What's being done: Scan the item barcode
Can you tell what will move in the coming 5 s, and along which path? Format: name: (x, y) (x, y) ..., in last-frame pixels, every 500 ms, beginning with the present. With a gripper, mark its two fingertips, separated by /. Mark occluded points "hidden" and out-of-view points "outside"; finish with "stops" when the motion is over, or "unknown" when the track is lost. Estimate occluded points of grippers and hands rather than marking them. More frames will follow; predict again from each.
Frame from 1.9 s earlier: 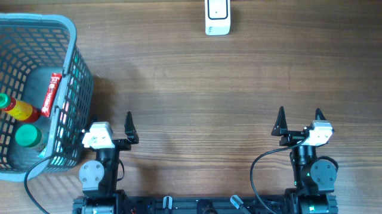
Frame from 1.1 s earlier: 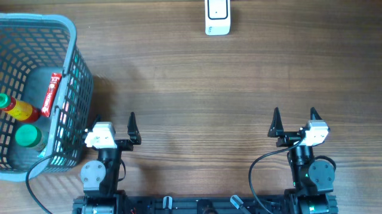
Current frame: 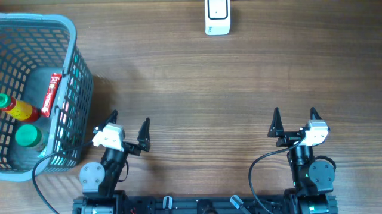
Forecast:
jar with green lid: (31, 137) (31, 137) (31, 137) hidden hidden (31, 137) (31, 137) (31, 137) (28, 133) (23, 128) (24, 100)
robot's left gripper: (116, 112)/(147, 118) (105, 104)/(139, 114) (92, 65)/(128, 69) (96, 60)/(131, 61) (34, 64)/(68, 40) (3, 143)/(9, 104) (15, 150)/(23, 117) (26, 157)/(31, 127) (34, 155)/(39, 126) (36, 149)/(39, 132) (16, 116)/(15, 94)

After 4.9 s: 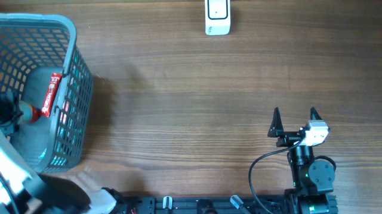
jar with green lid: (20, 112) (38, 52) (180, 53) (200, 81) hidden hidden hidden hidden (218, 75) stops
robot's left gripper: (17, 126)/(17, 105) (37, 67)/(39, 46) (165, 59)/(182, 48) (190, 79)/(208, 81) (194, 77)/(211, 85) (216, 88)/(231, 110) (205, 80)/(219, 103) (183, 42)/(196, 63) (114, 11)/(150, 13) outside/(10, 37) outside/(1, 80)

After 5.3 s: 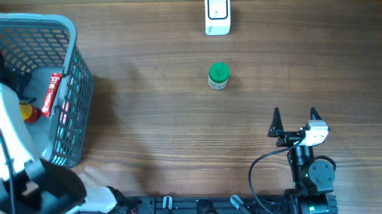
red sauce bottle with yellow label: (19, 109) (19, 109) (14, 103) (11, 91) (30, 59) (114, 67) (171, 84) (180, 85) hidden hidden hidden
robot's left gripper: (0, 118)/(17, 87) (1, 118)/(13, 89) (9, 110)/(15, 96) outside outside/(6, 51) (104, 66)/(116, 55) (156, 79)/(170, 73) (172, 78)/(185, 73) (185, 75)/(199, 71) (185, 75)/(199, 71) (175, 82)/(203, 74)

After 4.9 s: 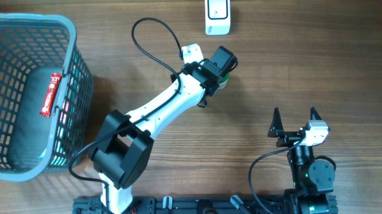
robot's left gripper: (177, 80)/(204, 72) (170, 76)/(200, 66) (155, 71)/(189, 59) (99, 57)/(135, 31) (11, 72)/(30, 32) (4, 96)/(15, 59) (35, 103)/(33, 71) (36, 108)/(26, 79) (43, 109)/(34, 82) (58, 111)/(47, 90) (53, 101)/(53, 101)

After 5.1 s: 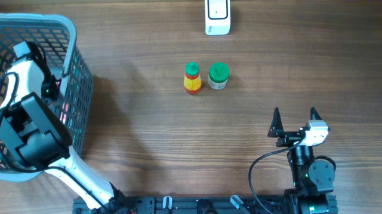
red stick sachet: (51, 95) (12, 75) (33, 41) (114, 55) (165, 81) (178, 85) (185, 88) (183, 94) (181, 100) (180, 103) (180, 104)
robot's left gripper: (53, 102)/(53, 102) (12, 85)/(12, 85) (25, 48)/(25, 48) (133, 64)/(133, 64) (162, 81)/(162, 81) (178, 84)/(178, 84) (183, 87)/(183, 86) (179, 94)/(179, 94) (174, 102)/(184, 97) (134, 72)/(163, 53) (6, 81)/(10, 38)

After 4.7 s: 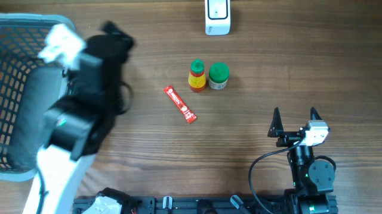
light teal packet: hidden (53, 150) (53, 150) hidden (33, 126) (17, 115) (33, 85) (128, 59) (188, 88) (209, 100) (212, 109)
dark green pouch: hidden (64, 108) (64, 108) (64, 108) (63, 105) (55, 97) (49, 95) stops
robot's left gripper: (89, 57)/(113, 26) outside (40, 139)/(22, 118) (64, 148)/(55, 136) (61, 144)/(61, 144) outside (24, 88)/(23, 87) (132, 57)/(133, 56) (194, 85)/(195, 85) (209, 94)/(210, 94) (213, 104)/(215, 103)

